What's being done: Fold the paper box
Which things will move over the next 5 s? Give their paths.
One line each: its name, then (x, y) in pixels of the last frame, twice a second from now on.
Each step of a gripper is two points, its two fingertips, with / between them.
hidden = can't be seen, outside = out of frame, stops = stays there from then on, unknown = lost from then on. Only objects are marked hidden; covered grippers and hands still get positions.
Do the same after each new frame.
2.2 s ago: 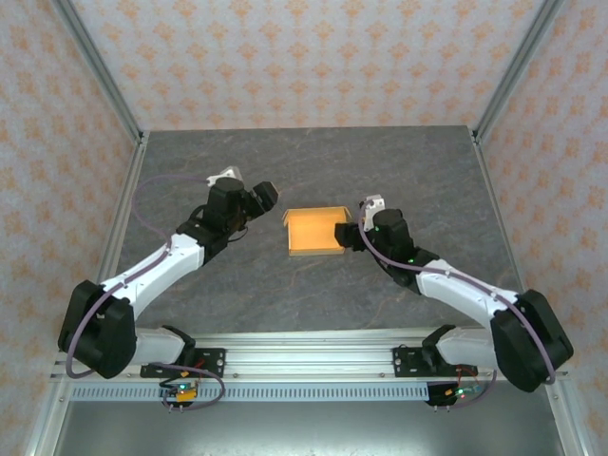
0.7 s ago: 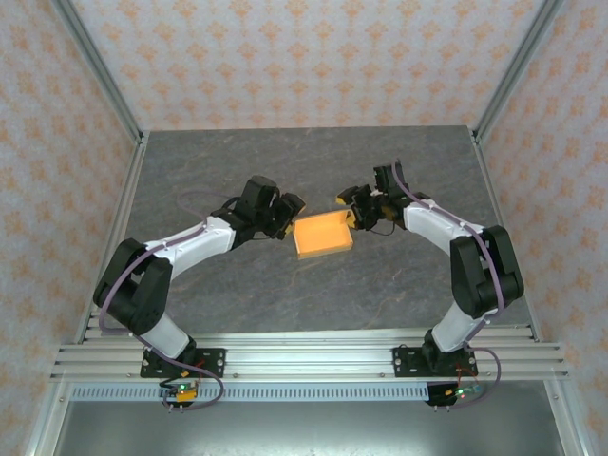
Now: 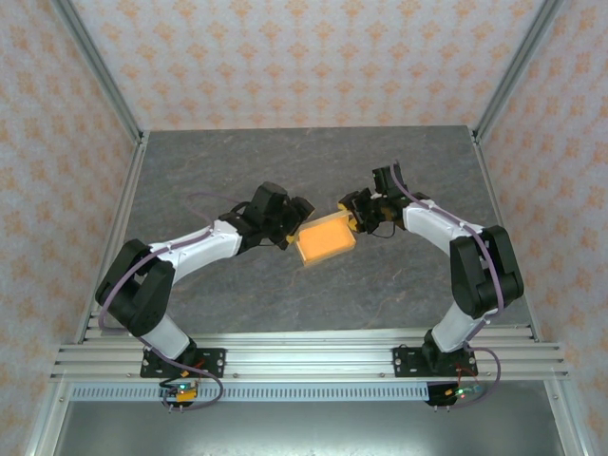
orange paper box: (325, 237) (325, 236) (326, 239) (322, 244) (317, 244) (314, 240) (313, 236) (311, 232) (309, 228) (314, 229) (317, 230)
robot's left gripper: (296, 234)/(311, 213) (299, 236)/(312, 219) (294, 238)/(313, 232) (283, 245)/(304, 245) (273, 243)/(294, 244) (279, 248)/(293, 245) (282, 238)/(289, 236) (281, 234)/(283, 233) (279, 233)/(283, 231) (270, 215)/(287, 221) (290, 232)/(300, 255)
robot's right gripper: (340, 208)/(347, 221) (341, 210)/(347, 222) (354, 219)/(364, 233) (357, 229)/(373, 242) (334, 241)/(347, 245) (333, 236)/(348, 243) (341, 222)/(358, 231) (329, 222)/(343, 234) (322, 218)/(329, 229) (335, 218)/(338, 229) (333, 225)/(337, 237)

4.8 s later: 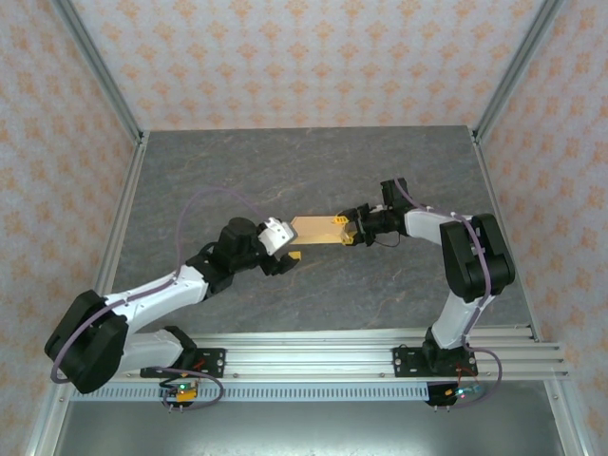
orange paper box: (317, 230) (317, 230) (318, 225) (319, 225) (319, 231) (318, 235) (318, 234) (316, 229) (318, 226) (323, 222) (324, 213)
robot's left gripper: (285, 232)/(299, 253) (291, 224)/(298, 246) (294, 223)/(298, 236) (290, 230)/(291, 244) (296, 229)/(297, 243) (297, 231)/(298, 245) (298, 230)/(300, 244) (296, 218)/(302, 234) (291, 217)/(302, 232) (304, 216)/(315, 229) (303, 212)/(314, 224)
robot's right gripper: (334, 224)/(338, 236) (333, 224)/(336, 237) (334, 215)/(340, 238) (354, 199)/(366, 218) (355, 213)/(371, 224) (341, 224)/(350, 225) (343, 219)/(347, 219) (345, 219)/(347, 219) (344, 221)/(345, 221) (354, 211)/(356, 211) (352, 217)/(356, 218)

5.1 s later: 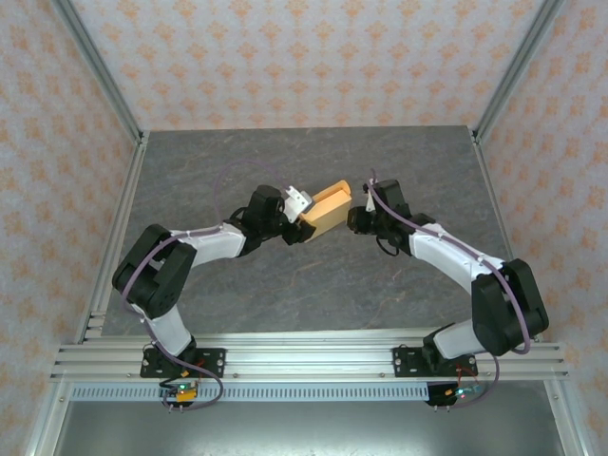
orange paper box: (324, 211) (330, 213) (330, 212) (331, 212) (330, 211) (329, 211) (326, 210) (319, 210) (315, 212) (312, 214) (310, 215)
robot's left gripper: (304, 213)/(315, 225) (311, 213)/(318, 224) (312, 212)/(318, 223) (313, 211)/(318, 223) (312, 211)/(318, 223) (310, 207)/(317, 220) (301, 205)/(311, 217) (278, 203)/(293, 212) (274, 195)/(285, 196) (287, 203)/(289, 204) (292, 205)/(292, 205)
robot's right gripper: (351, 217)/(358, 217) (355, 195)/(368, 196) (352, 193)/(360, 193) (353, 194)/(361, 193) (356, 195)/(357, 195) (356, 194)/(356, 194) (354, 199)/(354, 199) (349, 202)/(349, 202) (343, 203)/(343, 203) stops

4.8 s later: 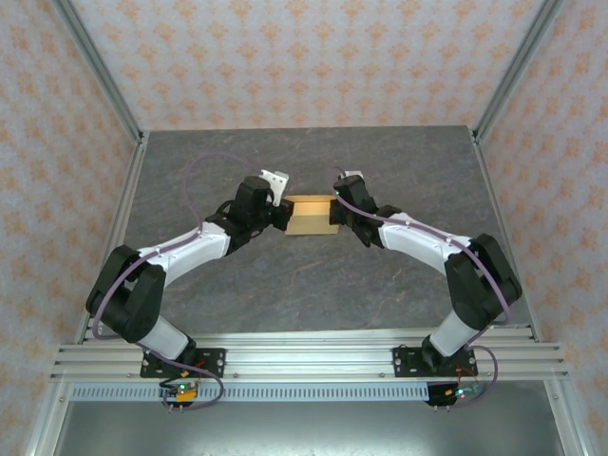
robot's left gripper: (291, 203)/(291, 203) (289, 207)/(292, 207) (258, 196)/(269, 198) (276, 201)/(286, 205) (282, 207)/(282, 207) (289, 211)/(290, 211) (289, 214)/(291, 213) (289, 216)/(290, 216) (288, 212)/(288, 212) (288, 209)/(288, 209) (281, 212)/(281, 212)
robot's right gripper: (341, 204)/(341, 204) (336, 207)/(336, 207) (336, 206)/(336, 206) (337, 207)/(337, 207) (337, 206)/(337, 206) (342, 205)/(342, 205) (343, 205)/(343, 205) (343, 207)/(343, 207) (344, 211)/(344, 211) (345, 212)/(345, 212) (345, 214)/(359, 217)

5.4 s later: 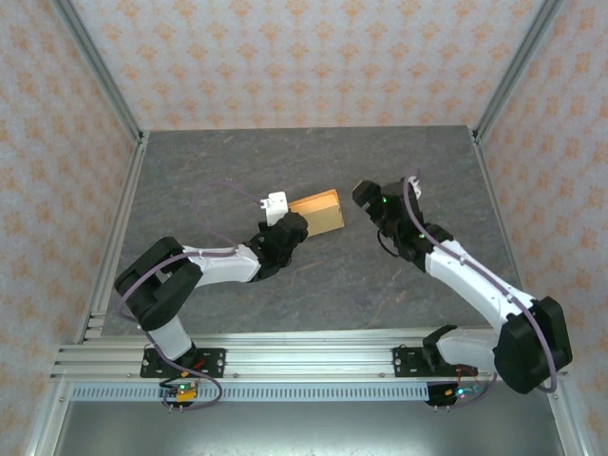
orange paper box: (315, 215) (317, 217) (315, 216) (317, 217) (317, 218) (318, 217) (321, 217) (326, 220) (331, 223) stops
robot's left gripper: (282, 210)/(282, 210) (285, 212)/(285, 212) (286, 212)/(286, 212) (280, 217)/(297, 217) (282, 213)/(305, 219) (275, 205)/(297, 208) (279, 212)/(299, 215) (279, 211)/(299, 214) (291, 214)/(311, 222) (275, 224)/(295, 236) (203, 193)/(242, 199)
robot's right gripper: (361, 190)/(381, 210) (336, 183)/(341, 213) (335, 189)/(337, 210) (338, 196)/(341, 212) (338, 196)/(341, 210) (337, 196)/(340, 210) (340, 195)/(344, 211) (341, 200)/(347, 216) (356, 192)/(364, 216) (384, 193)/(394, 218) (412, 187)/(444, 200)

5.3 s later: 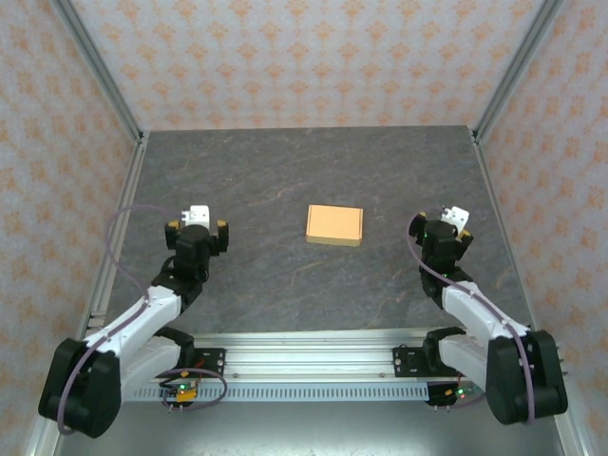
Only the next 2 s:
robot's right gripper: (425, 215)/(458, 229) (414, 208)/(446, 217) stops

